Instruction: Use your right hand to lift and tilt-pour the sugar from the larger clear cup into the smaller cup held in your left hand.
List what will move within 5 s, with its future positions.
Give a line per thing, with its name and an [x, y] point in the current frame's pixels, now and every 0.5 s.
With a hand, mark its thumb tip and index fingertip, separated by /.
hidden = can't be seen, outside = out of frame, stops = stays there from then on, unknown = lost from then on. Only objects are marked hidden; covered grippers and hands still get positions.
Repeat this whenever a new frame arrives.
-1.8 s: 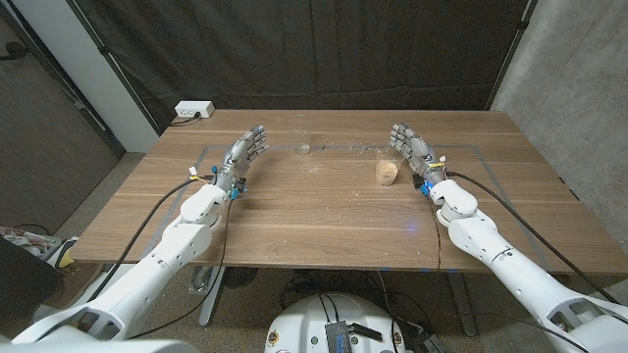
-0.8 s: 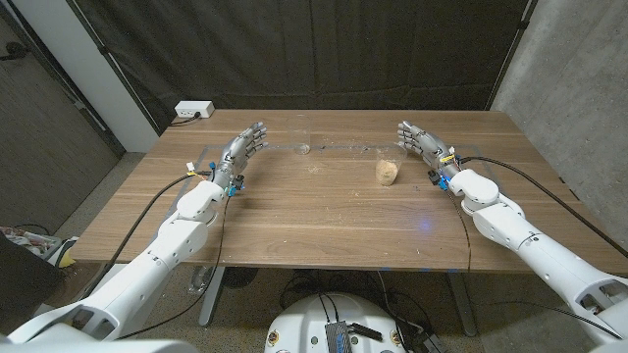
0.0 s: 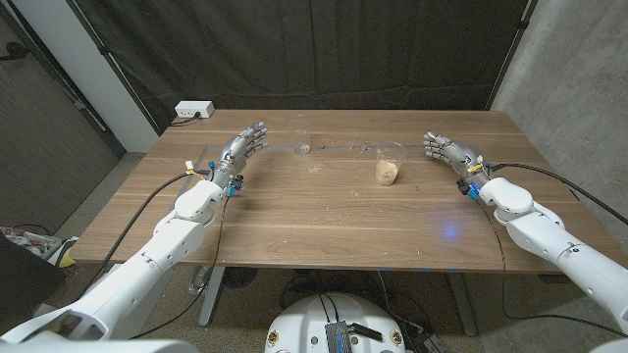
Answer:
left robot hand: [261, 136]/[262, 123] [260, 135]/[261, 123] [262, 135]/[264, 123] [269, 136]/[270, 124] [277, 138]/[278, 124] [280, 140]/[281, 126] [276, 143]/[277, 130] [274, 144]/[274, 132] [272, 143]/[272, 131] stops
right robot hand: [430, 146]/[427, 134] [442, 159]/[436, 144] [440, 155]/[441, 149] [438, 170]/[439, 152] [441, 174]/[440, 150] [438, 177]/[437, 150] [429, 178]/[428, 152] [418, 177]/[419, 152] [409, 177]/[410, 151] [401, 177]/[403, 152] [392, 176]/[396, 151]

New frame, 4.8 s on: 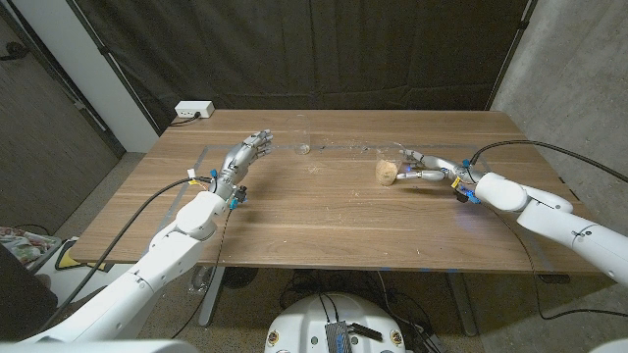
larger clear cup with sugar: [389, 164] [389, 164] [388, 163] [388, 162] [388, 160] [388, 161] [390, 156] [388, 158] [387, 150] [391, 147] [394, 148]
right robot hand: [396, 176]/[399, 151] [387, 175]/[391, 151] [379, 171]/[383, 149] [378, 165]/[381, 147] [380, 164]/[383, 148] [381, 164]/[384, 149] [383, 158]/[388, 144] [380, 158]/[385, 146] [381, 150]/[385, 139] [385, 146]/[390, 137] [387, 146]/[392, 137]

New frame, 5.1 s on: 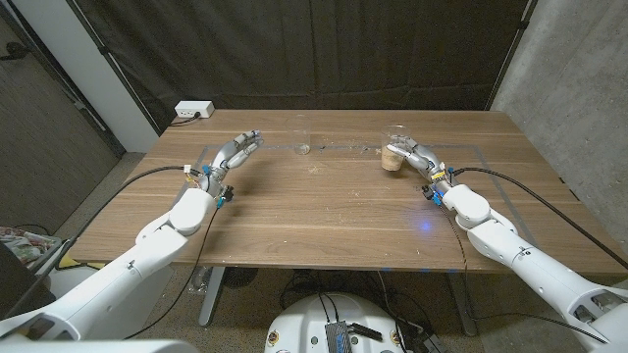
larger clear cup with sugar: [394, 148] [396, 149] [399, 149] [401, 150] [402, 151] [403, 152] [404, 153] [407, 154] [410, 153] [413, 153] [415, 154]
left robot hand: [261, 141]/[257, 131] [266, 150]/[250, 132] [270, 156]/[243, 134] [271, 157]/[239, 137] [275, 154]/[241, 134] [281, 149]/[250, 129] [288, 144]/[259, 125] [296, 140]/[270, 120] [303, 138]/[279, 120] [310, 138]/[287, 123] [312, 139]/[292, 127]
right robot hand: [388, 146]/[392, 137] [390, 147]/[394, 138] [393, 147]/[397, 139] [395, 148]/[399, 140] [396, 149]/[400, 141] [397, 150]/[401, 142] [399, 151]/[403, 143] [401, 152]/[405, 143] [404, 152]/[408, 142] [407, 151]/[411, 142] [409, 152]/[413, 143]

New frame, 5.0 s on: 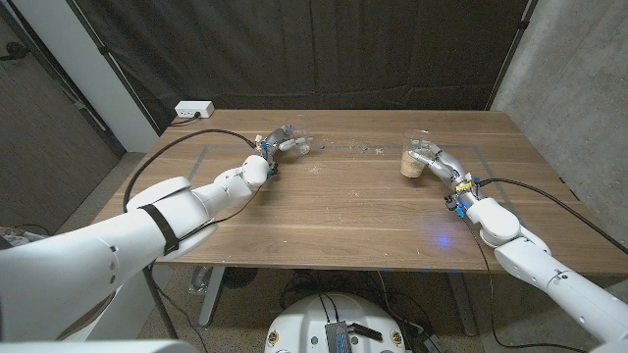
left robot hand: [312, 139]/[292, 127] [312, 138]/[293, 128] [313, 133]/[296, 128] [318, 133]/[302, 129] [320, 137]/[305, 130] [321, 140]/[307, 131] [319, 139]/[304, 130] [315, 139]/[301, 129] [311, 138]/[298, 128] stops

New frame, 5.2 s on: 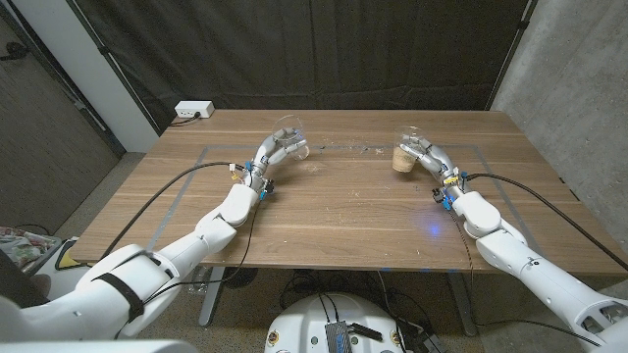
larger clear cup with sugar: [406, 149] [408, 146] [410, 142] [411, 132] [413, 117] [414, 97] [412, 79] [402, 71] [381, 78] [368, 90] [356, 102]
smaller clear cup: [292, 137] [294, 137] [297, 137] [301, 141] [304, 144] [307, 146] [310, 147] [314, 146] [320, 147] stops
left robot hand: [305, 142]/[293, 130] [306, 143]/[294, 130] [309, 143]/[297, 132] [312, 145]/[301, 135] [315, 147]/[304, 138] [319, 148]/[307, 140] [322, 149]/[310, 141] [325, 148]/[314, 140] [330, 150]/[319, 140] stops
right robot hand: [400, 145]/[405, 137] [402, 143]/[406, 134] [403, 139]/[407, 130] [404, 130]/[408, 120] [406, 115]/[409, 105] [406, 96]/[409, 85] [403, 80]/[405, 69] [394, 74]/[395, 62] [372, 83]/[373, 71] [359, 97]/[359, 84] [349, 110]/[347, 96]

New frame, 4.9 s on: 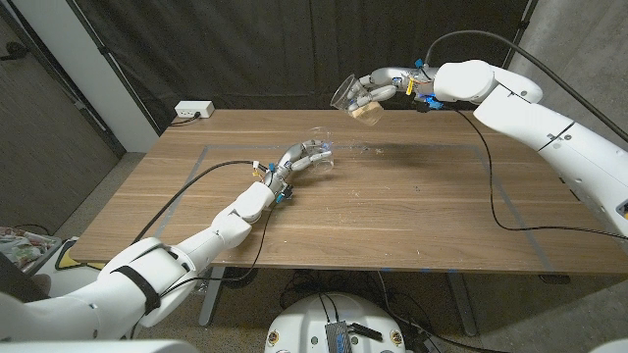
larger clear cup with sugar: [357, 100] [353, 108] [353, 115] [351, 121] [349, 122] stops
smaller clear cup: [322, 150] [323, 151] [323, 152] [324, 152] [326, 153] [329, 155] [332, 157] [333, 157] [333, 157] [332, 160] [331, 162]
left robot hand: [331, 153]/[321, 143] [332, 154]/[322, 144] [332, 155]/[322, 145] [333, 155]/[323, 145] [334, 156]/[325, 146] [337, 159]/[328, 149] [341, 161]/[331, 151] [342, 161]/[332, 152] [342, 162]/[332, 152] [341, 165]/[331, 154] [339, 167]/[330, 156]
right robot hand: [349, 108]/[348, 94] [346, 118]/[343, 103] [345, 127]/[342, 111] [344, 133]/[340, 116] [342, 135]/[337, 117] [339, 134]/[335, 116] [337, 133]/[333, 115] stops

